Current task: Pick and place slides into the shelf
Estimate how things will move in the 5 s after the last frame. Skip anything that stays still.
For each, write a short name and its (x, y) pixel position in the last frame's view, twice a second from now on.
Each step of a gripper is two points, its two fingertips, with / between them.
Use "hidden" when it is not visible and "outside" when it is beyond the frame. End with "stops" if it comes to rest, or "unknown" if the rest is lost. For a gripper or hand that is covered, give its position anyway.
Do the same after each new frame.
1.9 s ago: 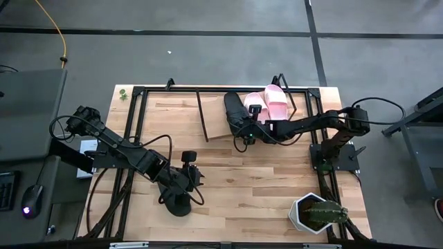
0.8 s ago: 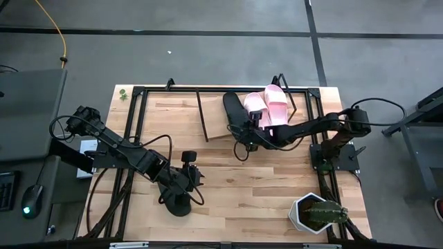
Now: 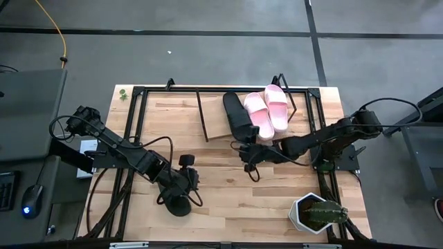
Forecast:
robot's left gripper: (199, 183)/(198, 189) (184, 185)/(183, 190) (179, 182)/(179, 187) (181, 175)/(181, 180) (181, 159)/(181, 163) (174, 169)/(173, 172) (172, 177)/(171, 180) (169, 188)/(168, 191) (170, 187)/(169, 190) (172, 190)/(172, 193) (175, 193)/(174, 196)
robot's right gripper: (236, 147)/(236, 141) (234, 158)/(234, 151) stops

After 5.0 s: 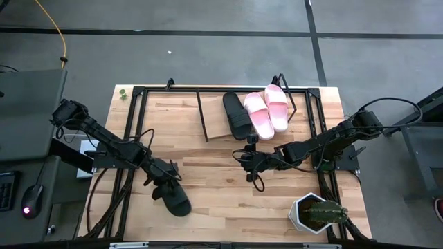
black slide: (172, 191) (174, 193) (177, 194) (181, 196) (188, 187) (192, 183) (193, 182) stops
robot's left gripper: (175, 193)/(174, 196) (175, 194)/(175, 195) (176, 196)/(176, 196) (181, 200)/(181, 200) (185, 197)/(185, 197) (194, 183)/(193, 183) stops
robot's right gripper: (235, 158)/(235, 152) (235, 159)/(235, 153) (234, 165)/(234, 159) (234, 174)/(233, 169) (235, 180)/(233, 175) (226, 192)/(224, 188) (216, 199)/(214, 196) (216, 201)/(213, 197) (215, 205)/(211, 200) stops

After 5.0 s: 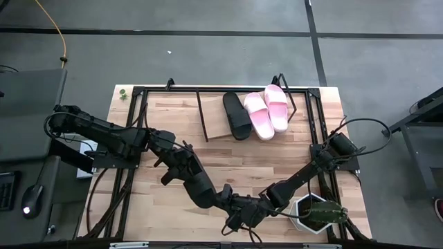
black slide: (196, 181) (196, 180) (196, 180) (198, 178) (200, 176) (206, 168) (211, 159) (212, 142) (213, 124) (215, 110) (215, 105)
robot's left gripper: (196, 183)/(195, 183) (196, 182)/(196, 183) (196, 182)/(196, 183) (199, 178)/(198, 180) (201, 168)/(200, 174) (197, 157)/(196, 165) (193, 154)/(192, 162) stops
robot's right gripper: (213, 204)/(210, 199) (211, 200)/(207, 194) (210, 201)/(209, 200) (210, 200)/(209, 199) (211, 196)/(210, 195) (212, 189)/(212, 189) (219, 184)/(219, 184) (220, 167)/(219, 166) (220, 143)/(220, 143) (219, 123)/(219, 122) (220, 113)/(220, 112)

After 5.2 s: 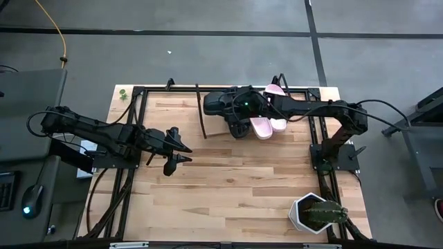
black slide: (215, 104) (213, 104) (212, 108) (214, 112) (215, 113) (215, 115) stops
robot's left gripper: (191, 152)/(191, 159) (191, 152)/(191, 159) (191, 152)/(191, 159) (192, 152)/(191, 159) (192, 152)/(191, 159) (192, 152)/(191, 159) (192, 152)/(191, 159) (192, 151)/(192, 158) (192, 148)/(192, 155) (196, 148)/(195, 155) (199, 136)/(198, 144)
robot's right gripper: (219, 113)/(219, 112) (215, 113)/(215, 113) (215, 118)/(215, 117) (222, 128)/(222, 127) (221, 131)/(220, 131) (222, 136)/(221, 133) (222, 142)/(220, 136) (221, 143)/(219, 136) (219, 139)/(218, 131) (230, 146)/(228, 136) (242, 138)/(241, 127)

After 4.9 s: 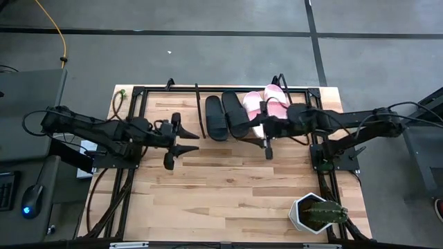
robot's left gripper: (200, 139)/(199, 147) (206, 124)/(205, 133) (206, 126)/(206, 127) (192, 128)/(192, 128) (178, 127)/(178, 127) (165, 123)/(165, 123) (161, 128)/(161, 128) (160, 133)/(160, 133) (164, 138)/(164, 138) stops
robot's right gripper: (239, 140)/(238, 129) (254, 131)/(253, 121) (268, 127)/(268, 127) (288, 132)/(288, 132) (311, 127)/(311, 127) (340, 120)/(340, 120) (327, 131)/(327, 131) (312, 137)/(312, 137) (301, 143)/(301, 143) (292, 147)/(292, 147) (289, 149)/(289, 149)

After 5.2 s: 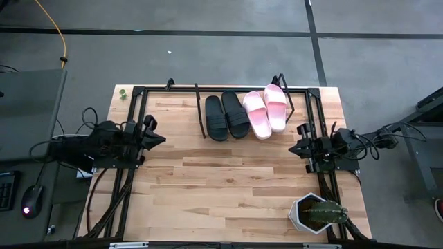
robot's left gripper: (166, 140)/(166, 140) (170, 144)/(170, 144) (174, 147)/(174, 147) stops
robot's right gripper: (288, 150)/(288, 150) (286, 151)/(286, 151) (280, 157)/(280, 157) stops

